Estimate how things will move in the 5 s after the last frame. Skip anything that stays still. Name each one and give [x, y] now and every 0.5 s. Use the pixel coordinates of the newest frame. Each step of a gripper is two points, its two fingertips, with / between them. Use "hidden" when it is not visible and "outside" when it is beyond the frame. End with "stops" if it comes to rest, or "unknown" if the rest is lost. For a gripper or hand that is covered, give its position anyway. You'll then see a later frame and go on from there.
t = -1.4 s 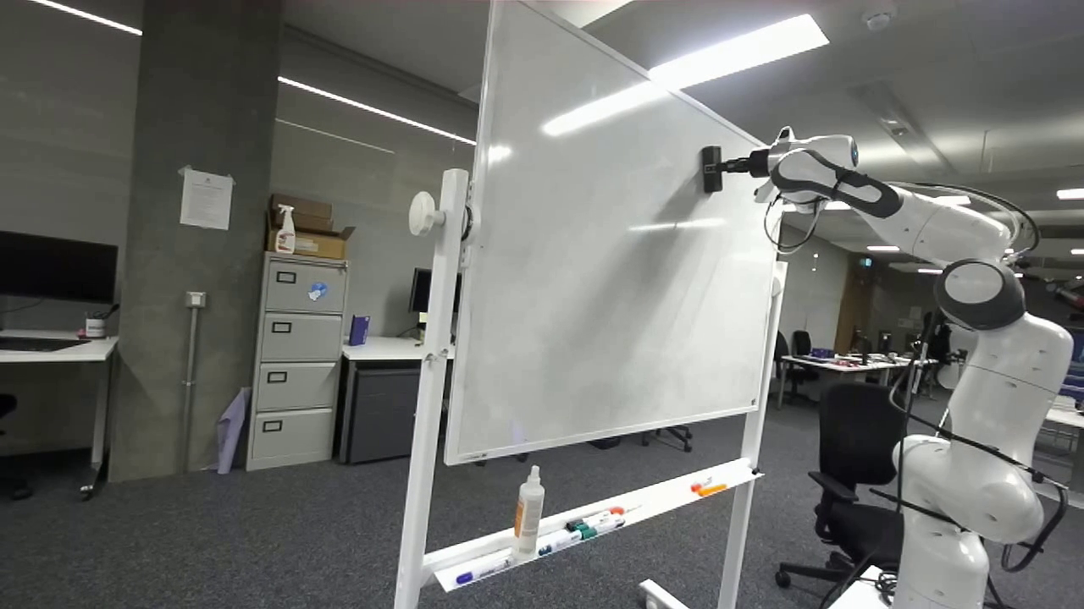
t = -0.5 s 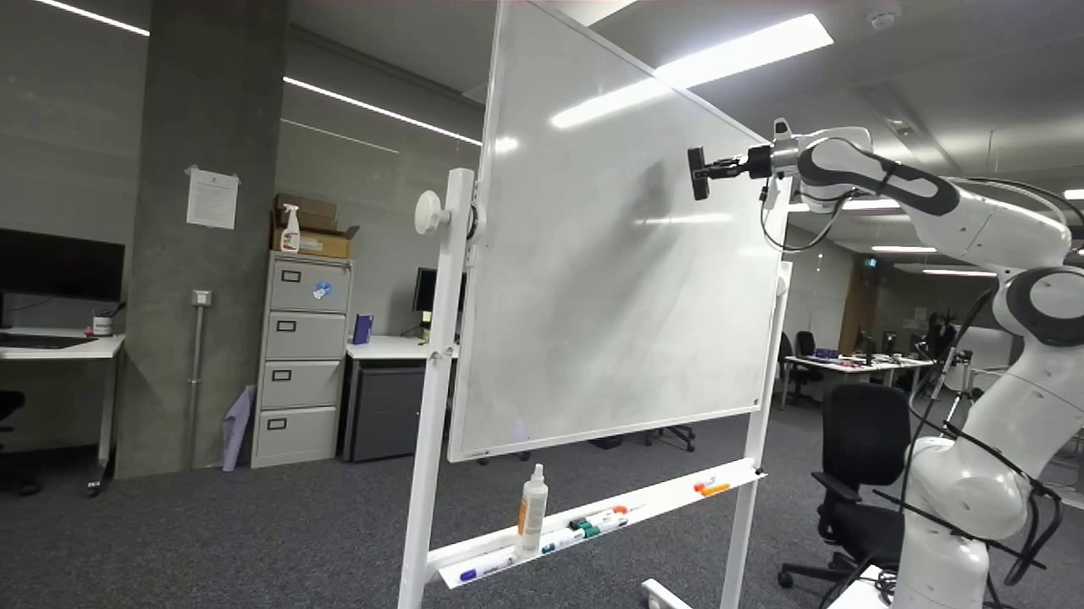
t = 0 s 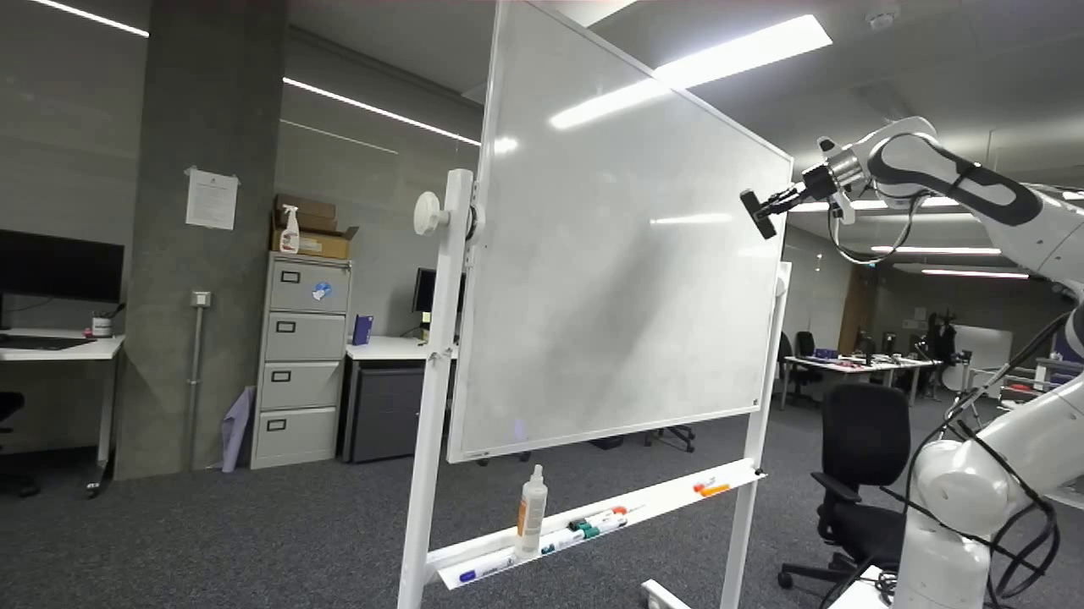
black whiteboard eraser: [757, 213] [758, 249] [759, 285] [760, 320] [750, 345] [740, 370] [738, 396] [747, 418] [744, 423] [731, 442] [721, 456]
gripper: [753, 212]/[753, 217] [760, 282]/[761, 286] [759, 319]/[758, 321] [759, 319]/[758, 321] [757, 322]/[757, 324] [734, 368]/[726, 369] [745, 401]/[731, 399] [753, 423]/[736, 419] [750, 425]/[733, 420] [739, 457]/[718, 449] [729, 472]/[709, 464]

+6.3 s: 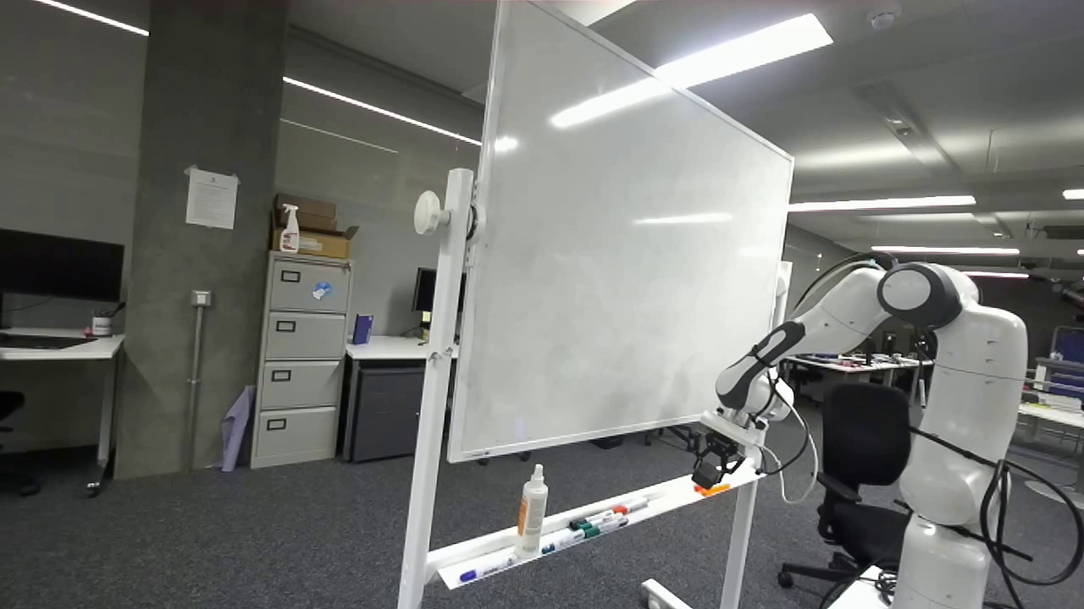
black whiteboard eraser: [708, 475] [707, 479] [697, 479] [688, 484] [680, 486] [678, 484] [682, 491] stops
gripper: [715, 482]/[697, 472] [715, 486]/[697, 476] [705, 484]/[689, 474] [696, 491]/[680, 480] [685, 493]/[670, 481] [685, 494]/[671, 482] [690, 498]/[676, 486] [697, 503]/[673, 487] [700, 500]/[672, 482] [702, 493]/[673, 477] [716, 485]/[685, 467]

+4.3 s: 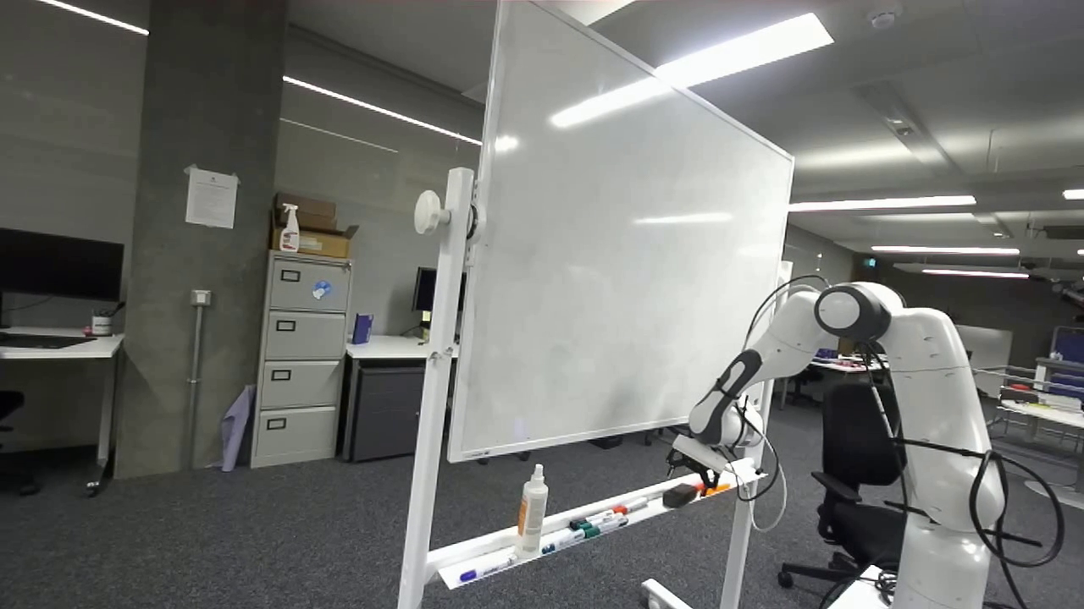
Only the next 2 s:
gripper: [699, 495]/[671, 478] [709, 491]/[679, 473] [730, 481]/[697, 464] [751, 453]/[716, 441] [764, 445]/[728, 435]

